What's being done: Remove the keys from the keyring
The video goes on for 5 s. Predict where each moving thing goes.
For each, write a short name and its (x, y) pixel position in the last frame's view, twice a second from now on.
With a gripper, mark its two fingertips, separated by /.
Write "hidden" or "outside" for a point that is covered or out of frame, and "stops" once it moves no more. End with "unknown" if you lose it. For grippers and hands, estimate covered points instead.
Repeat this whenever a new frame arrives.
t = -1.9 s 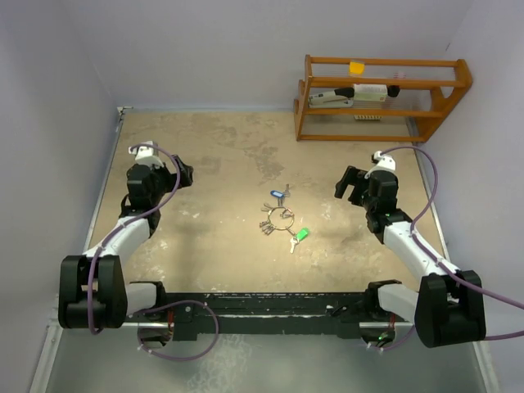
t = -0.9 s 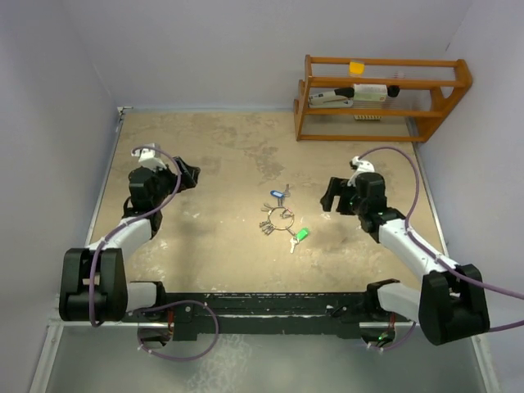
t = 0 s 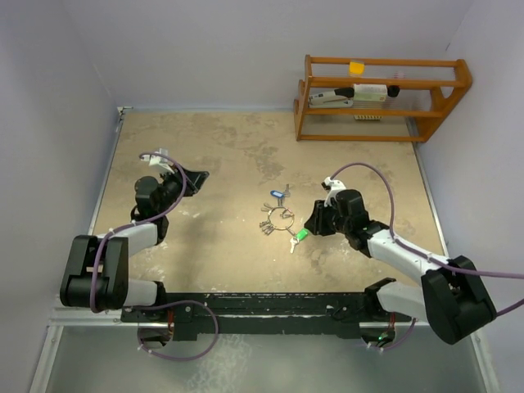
large metal keyring with clips: (280, 219) (280, 219) (280, 219) (280, 219) (280, 219) (280, 217) (279, 210) (286, 195) (290, 189) (284, 193) (282, 194)
key with green tag: (299, 238) (299, 238) (298, 239) (298, 239) (297, 239) (296, 233) (297, 194) (296, 176) (293, 169) (287, 172) (284, 173)
key with blue tag: (280, 193) (280, 193) (280, 193) (280, 193) (280, 193) (280, 193) (279, 192) (289, 200) (298, 202) (286, 207) (282, 210)
robot's left gripper: (204, 173)/(207, 172) (206, 174)/(211, 173) (206, 174)/(211, 173) (206, 174)/(211, 173) (206, 174)/(211, 174) (206, 175)/(211, 174) (224, 161)/(230, 163) (259, 167)/(262, 171) (278, 179)/(279, 186) (273, 172)/(277, 181) (273, 180)/(278, 191)
robot's right gripper: (305, 224)/(310, 223) (303, 228)/(308, 228) (301, 230)/(306, 229) (300, 232)/(306, 231) (299, 230)/(304, 230) (299, 228)/(299, 228) (298, 180)/(298, 180) (298, 162)/(298, 162) (293, 157)/(293, 157) (288, 161)/(288, 161) (285, 162)/(285, 162)

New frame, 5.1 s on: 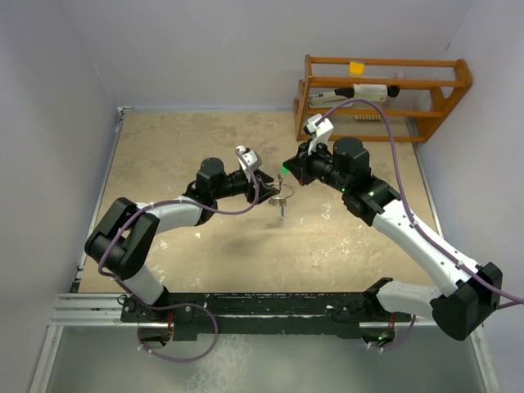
large metal keyring with clips: (282, 194) (281, 189) (265, 182) hidden hidden (270, 177) (276, 176) (272, 174) stops
key with green tag: (283, 173) (284, 173) (284, 171) hidden (271, 174) hidden hidden (272, 188) stops
key with blue tag: (282, 210) (289, 204) (268, 199) hidden hidden (271, 194) (273, 195) hidden (269, 194) stops
robot's left gripper: (274, 180)/(279, 191) (279, 184)/(279, 185) (256, 170)/(257, 171) (247, 158)/(248, 159) (262, 164)/(263, 166) (271, 171)/(272, 173) (276, 175)/(277, 176) (271, 170)/(273, 172) stops
robot's right gripper: (284, 162)/(284, 162) (286, 162)/(286, 162) (293, 169)/(293, 169) (284, 188)/(298, 180) (281, 191)/(294, 181) (277, 184)/(289, 174) (277, 185)/(287, 176) (277, 186)/(287, 177) (274, 189)/(284, 181) (272, 192)/(281, 183) (270, 192)/(280, 183)

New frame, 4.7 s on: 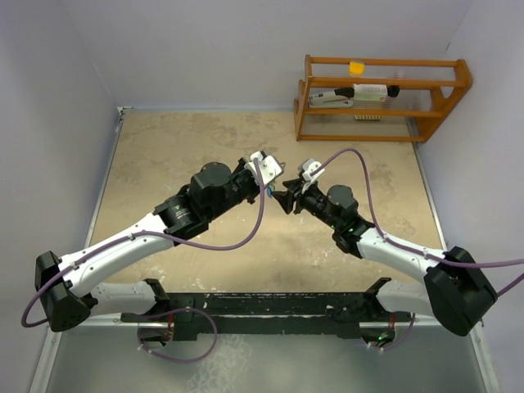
large metal keyring with clips: (272, 174) (271, 173) (272, 173) (272, 173) (271, 173) (284, 177) (301, 185) (283, 188) (287, 190) (285, 190) (282, 193)
key with green tag: (271, 188) (273, 186) (274, 184) (275, 183) (282, 179) (292, 176) hidden hidden hidden hidden hidden
key with blue tag: (269, 192) (268, 192) (268, 191) (269, 191) (269, 192) (283, 196) (300, 200) (273, 199) (287, 207) stops
robot's left gripper: (270, 169)/(272, 171) (270, 168)/(271, 170) (270, 168)/(271, 170) (270, 168)/(271, 170) (267, 167)/(268, 168) (262, 164)/(263, 165) (258, 166)/(265, 172) (263, 163)/(273, 171) (256, 158)/(273, 170) (262, 167)/(279, 182) (272, 174)/(288, 193)
robot's right gripper: (271, 192)/(281, 183) (270, 189)/(279, 181) (269, 188)/(278, 180) (266, 185)/(275, 176) (272, 180)/(272, 180) (296, 169)/(296, 169) (312, 165)/(312, 165) (300, 158)/(300, 158) (296, 171)/(296, 171) (294, 174)/(294, 174) (292, 175)/(292, 175)

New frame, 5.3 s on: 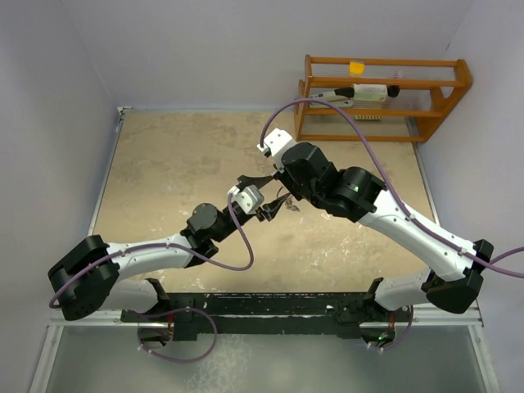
large metal keyring with clips: (288, 194) (283, 193) (277, 196) (281, 193) (280, 194) (277, 194) (277, 194) (274, 192) (268, 192) (260, 196) (256, 198)
key with blue tag: (293, 207) (280, 212) (270, 215) (285, 212) (275, 213) (276, 212) (277, 214) (273, 207) (268, 206) (259, 213) (254, 214)
robot's left gripper: (277, 176)/(290, 192) (281, 175)/(292, 189) (281, 174)/(290, 185) (283, 175)/(289, 184) (285, 177)/(290, 184) (287, 180)/(289, 183) (287, 179)/(289, 181) (285, 170)/(287, 172) (279, 168)/(281, 169) (268, 173)/(270, 175) (262, 176)/(263, 177)
robot's right gripper: (292, 176)/(292, 176) (291, 178)/(291, 178) (289, 179)/(290, 179) (289, 180)/(289, 179) (289, 180)/(289, 180) (289, 180)/(289, 180) (290, 179)/(290, 179) (290, 176)/(290, 176) (287, 177)/(287, 177) (277, 182)/(277, 182) (271, 186)/(271, 186)

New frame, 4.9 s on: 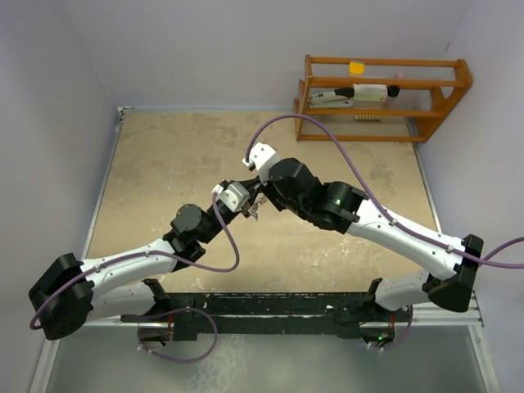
large metal keyring with clips: (255, 197) (257, 199) (260, 198) (261, 195) (260, 191) (263, 189) (265, 186) (266, 184) (266, 185) stops
key with blue tag: (254, 213) (255, 216) (259, 218) (260, 214) (260, 210) (265, 206) (268, 203) (269, 203) (269, 204) (268, 204) (264, 205)
robot's left gripper: (263, 175)/(265, 177) (261, 178)/(263, 180) (267, 179)/(269, 181) (268, 174)/(270, 176) (270, 168)/(272, 169) (271, 166)/(273, 168) (273, 165)/(275, 167) (272, 166)/(274, 168) (273, 168)/(275, 170) (272, 167)/(274, 169) (268, 165)/(270, 167)
robot's right gripper: (272, 186)/(272, 186) (276, 182)/(276, 182) (283, 181)/(283, 181) (280, 182)/(280, 182) (279, 173)/(279, 173) (282, 170)/(282, 170) (286, 165)/(286, 165) (286, 161)/(286, 161) (285, 162)/(285, 162) (284, 164)/(284, 164) (280, 170)/(280, 170)

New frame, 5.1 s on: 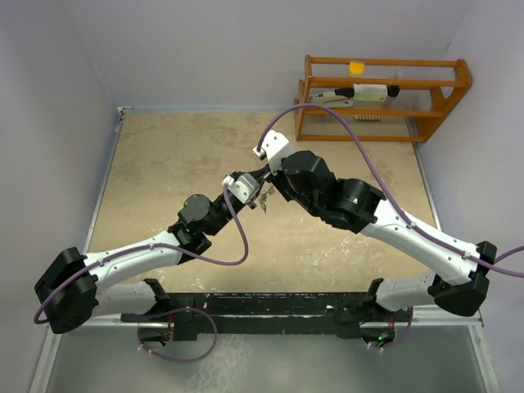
large metal keyring with clips: (262, 187) (257, 189) (255, 188) (255, 188) (254, 189) (250, 192) (251, 193) (251, 192) (248, 190) (236, 172) (231, 180)
key with blue tag: (264, 205) (257, 207) (256, 207) (257, 207) (255, 208) (252, 211) (254, 217) (254, 214) (250, 212) (241, 200) (234, 206)
robot's left gripper: (268, 166)/(270, 168) (264, 168)/(266, 170) (262, 167)/(263, 169) (263, 168)/(264, 170) (259, 168)/(261, 170) (258, 172)/(260, 174) (256, 174)/(258, 175) (255, 172)/(257, 173) (252, 171)/(253, 173) (227, 151)/(229, 153) (228, 159)/(229, 160)
robot's right gripper: (279, 172)/(279, 172) (274, 175)/(274, 175) (271, 177)/(271, 177) (267, 178)/(267, 178) (265, 180)/(265, 180) (264, 185)/(264, 185) (268, 182)/(268, 182) (262, 184)/(262, 184) (262, 184)/(262, 184) (272, 200)/(272, 200) (313, 158)/(314, 158)

